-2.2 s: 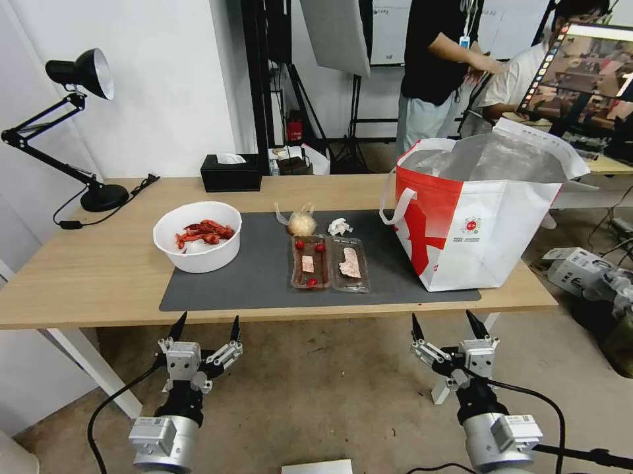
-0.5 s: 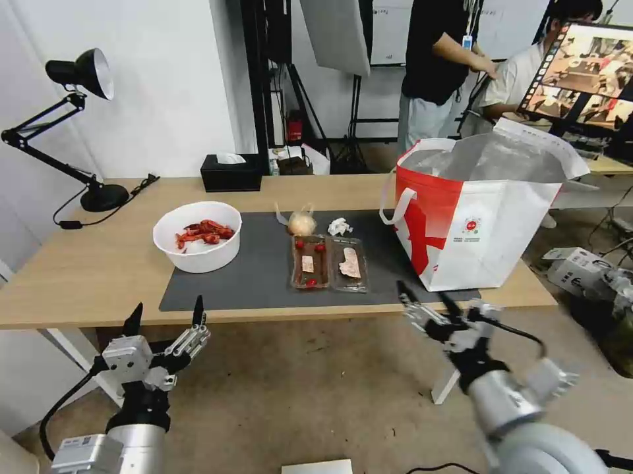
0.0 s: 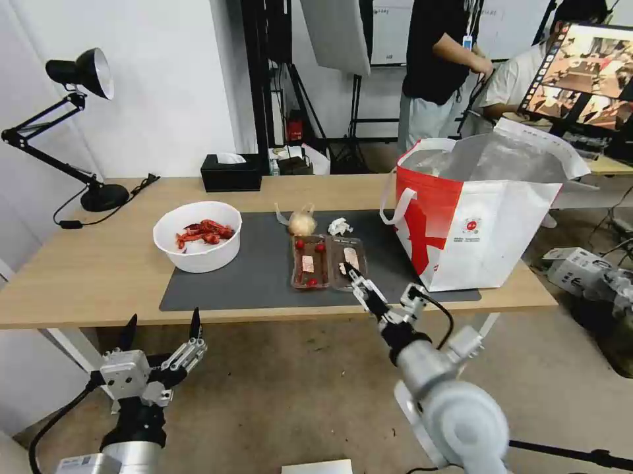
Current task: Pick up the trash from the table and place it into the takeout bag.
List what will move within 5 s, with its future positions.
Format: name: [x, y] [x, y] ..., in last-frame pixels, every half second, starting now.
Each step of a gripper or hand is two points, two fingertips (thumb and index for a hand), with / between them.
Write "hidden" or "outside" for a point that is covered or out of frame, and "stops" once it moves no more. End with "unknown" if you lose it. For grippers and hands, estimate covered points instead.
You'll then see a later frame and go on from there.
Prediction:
clear plastic clamshell food box: [329, 263] [329, 263] [329, 262] [329, 262] [329, 261] [329, 261] [329, 261] [329, 261] [329, 260] [327, 258] [322, 251]
human hand on the left: [489, 64]/[489, 76] [489, 65]/[488, 77] [488, 67]/[486, 79] [487, 69]/[485, 81] [484, 70]/[481, 83] [482, 72]/[478, 85] [479, 71]/[475, 84] [477, 72]/[472, 85] stops
human hand on the right: [483, 61]/[484, 72] [482, 61]/[483, 73] [481, 63]/[481, 75] [481, 64]/[480, 76] [477, 65]/[476, 77] [475, 66]/[473, 79] [473, 67]/[470, 80] [471, 68]/[468, 81] stops
robot's right gripper: [368, 289]/[346, 265] [352, 297]/[341, 262] [344, 292]/[334, 257] [344, 289]/[334, 254] [348, 276]/[327, 249] [334, 288]/[321, 254] [337, 291]/[329, 255] [341, 292]/[334, 255] [342, 288]/[336, 252] [344, 283]/[337, 247] [342, 269]/[316, 246]

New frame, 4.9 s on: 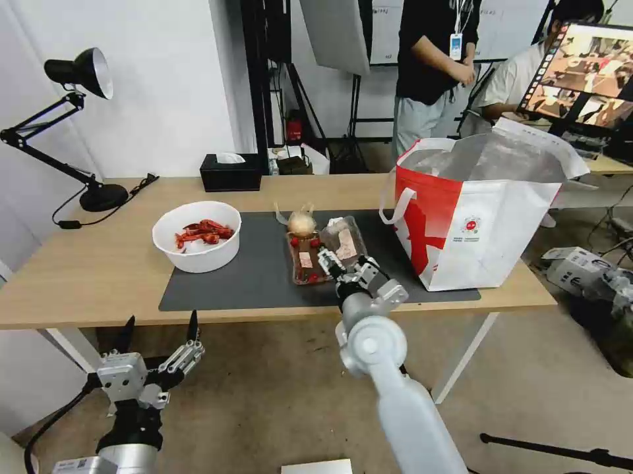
clear plastic clamshell food box: [325, 252] [309, 250] [306, 254] [307, 255] [307, 255] [306, 254] [306, 253] [306, 253] [306, 251] [306, 249] [303, 246]
robot's left gripper: [131, 321]/[195, 313] [130, 320]/[194, 311] [131, 318]/[194, 309] [153, 313]/[209, 302] [204, 288]/[250, 282] [258, 264]/[298, 262] [275, 262]/[311, 261] [285, 266]/[318, 263] [295, 263]/[318, 261] [303, 262]/[307, 261] [295, 259]/[295, 259]
robot's right gripper: [344, 271]/[322, 245] [334, 265]/[298, 258] [343, 252]/[305, 249] [332, 221]/[311, 223] [312, 230]/[310, 231] [309, 238]/[309, 239] [305, 237]/[304, 237] [305, 237]/[305, 237] [304, 236]/[304, 236] [301, 236]/[301, 236] [293, 226]/[291, 227]

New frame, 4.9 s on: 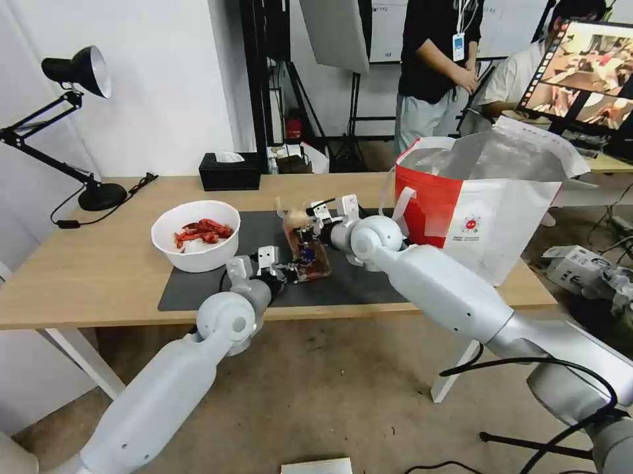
clear plastic clamshell food box: [306, 248] [292, 238] [297, 197] [380, 139] [464, 81] hidden hidden hidden hidden hidden hidden
human hand on the left: [476, 78]/[473, 93] [476, 78]/[473, 93] [476, 78]/[473, 93] [460, 76]/[459, 89] [445, 74]/[445, 86] [441, 79]/[437, 92] [436, 83]/[432, 96] [434, 86]/[430, 99] [433, 88]/[429, 101] stops
human hand on the right: [471, 71]/[468, 84] [471, 71]/[468, 84] [471, 71]/[468, 84] [461, 72]/[457, 84] [451, 72]/[446, 84] [436, 75]/[435, 88] [429, 78]/[428, 90] [427, 80]/[426, 92] [426, 81]/[426, 94] stops
robot's left gripper: [299, 260]/[299, 260] [283, 248]/[283, 248] [289, 211]/[289, 211] [363, 130]/[364, 130] [455, 88]/[456, 88] [456, 119]/[466, 122] [398, 99]/[438, 105] [201, 155]/[255, 160] [112, 282]/[177, 275] [113, 306]/[181, 297] [112, 307]/[180, 296]
robot's right gripper: [295, 230]/[295, 230] [330, 223]/[312, 229] [392, 261]/[356, 280] [410, 302]/[371, 323] [423, 319]/[381, 338] [435, 321]/[389, 337] [439, 312]/[392, 327] [481, 289]/[425, 302] [492, 285]/[434, 295] [506, 296]/[446, 302] [496, 295]/[438, 301]

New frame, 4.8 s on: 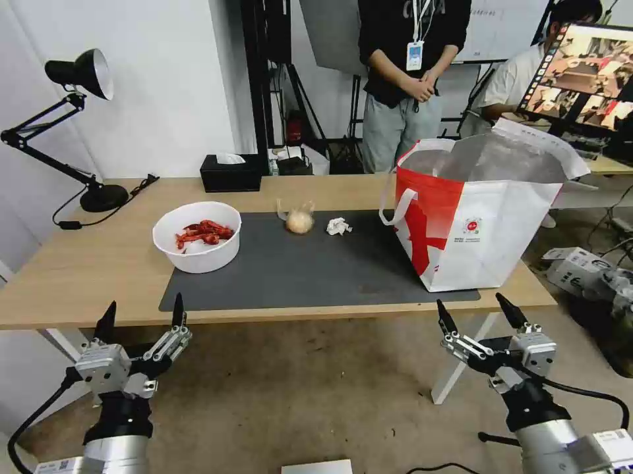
robot's left gripper: [112, 307]/[180, 296] [112, 304]/[179, 294] [106, 309]/[175, 298] [107, 305]/[176, 295] [107, 299]/[175, 288] [103, 298]/[171, 286] [105, 296]/[173, 285] [105, 295]/[173, 283] stops
robot's right gripper: [499, 296]/[440, 302] [466, 277]/[417, 279] [394, 239]/[357, 243] [364, 212]/[329, 214] [357, 215]/[324, 210] [350, 220]/[322, 213] [346, 222]/[333, 218] [343, 222]/[343, 222] [343, 214]/[343, 214] [347, 215]/[342, 214] [350, 221]/[327, 219]

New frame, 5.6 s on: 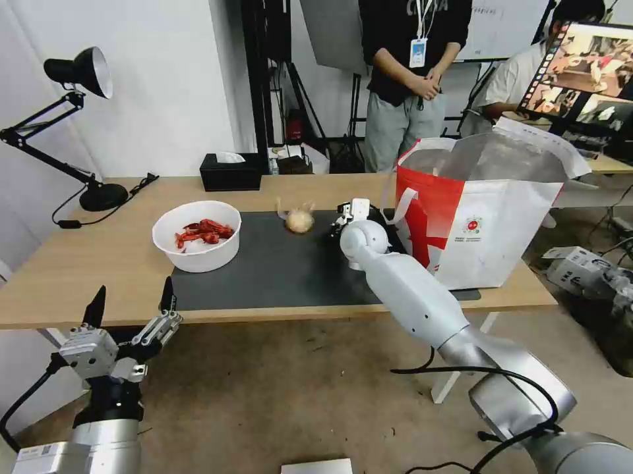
crumpled white tissue: hidden hidden hidden [403, 112] [468, 132] hidden hidden hidden hidden hidden hidden
human hand on the left: [436, 87]/[431, 100] [444, 84]/[440, 97] [452, 82]/[450, 95] [459, 80]/[458, 93] [469, 84]/[465, 96] [466, 86]/[461, 98] [469, 85]/[465, 97] [473, 85]/[469, 97] stops
human hand on the right: [428, 79]/[427, 92] [438, 78]/[438, 90] [447, 76]/[449, 88] [455, 76]/[458, 87] [463, 78]/[465, 89] [462, 80]/[462, 91] [466, 79]/[466, 91] [470, 79]/[469, 91] stops
robot's left gripper: [101, 291]/[169, 280] [99, 291]/[168, 279] [97, 290]/[165, 278] [96, 287]/[164, 274] [99, 285]/[168, 273] [104, 285]/[173, 275] [109, 289]/[177, 279] [121, 296]/[188, 288] [126, 302]/[194, 295] [125, 303]/[193, 295] [120, 308]/[189, 299]
robot's right gripper: [347, 226]/[336, 225] [343, 222]/[343, 222] [312, 158]/[312, 158] [411, 112]/[411, 112] [484, 134]/[473, 131] [500, 136]/[459, 132] [507, 184]/[451, 194] [545, 278]/[483, 289] [537, 291]/[477, 297] [500, 285]/[448, 288] [415, 241]/[376, 248]

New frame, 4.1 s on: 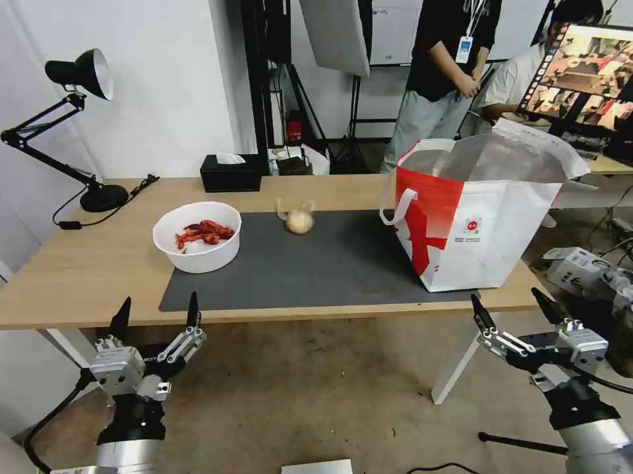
small knotted plastic bag of tan food: [298, 219] [298, 219] [298, 219] [298, 219] [298, 219] [298, 219] [300, 219] [301, 215] [306, 154] [399, 153] [492, 151]
human hand on the left: [476, 84]/[472, 97] [475, 85]/[470, 98] [474, 87]/[469, 99] [473, 88]/[468, 100] [474, 84]/[472, 95] [476, 81]/[475, 92] [479, 80]/[477, 94] [480, 69]/[480, 87] [478, 70]/[478, 86] [476, 73]/[475, 88] [475, 75]/[472, 90]
robot's left gripper: [127, 303]/[195, 295] [123, 304]/[192, 296] [120, 310]/[188, 301] [112, 314]/[182, 303] [111, 313]/[181, 302] [110, 310]/[180, 299] [110, 309]/[179, 298] [108, 308]/[178, 297] [108, 301]/[178, 290] [111, 293]/[180, 282] [117, 290]/[186, 282]
robot's right gripper: [535, 291]/[475, 297] [485, 278]/[436, 280] [395, 231]/[358, 238] [340, 199]/[308, 201] [313, 198]/[283, 200] [314, 210]/[290, 211] [307, 211]/[298, 211] [305, 208]/[305, 208] [310, 136]/[310, 136] [449, 90]/[449, 90] [507, 132]/[495, 132]

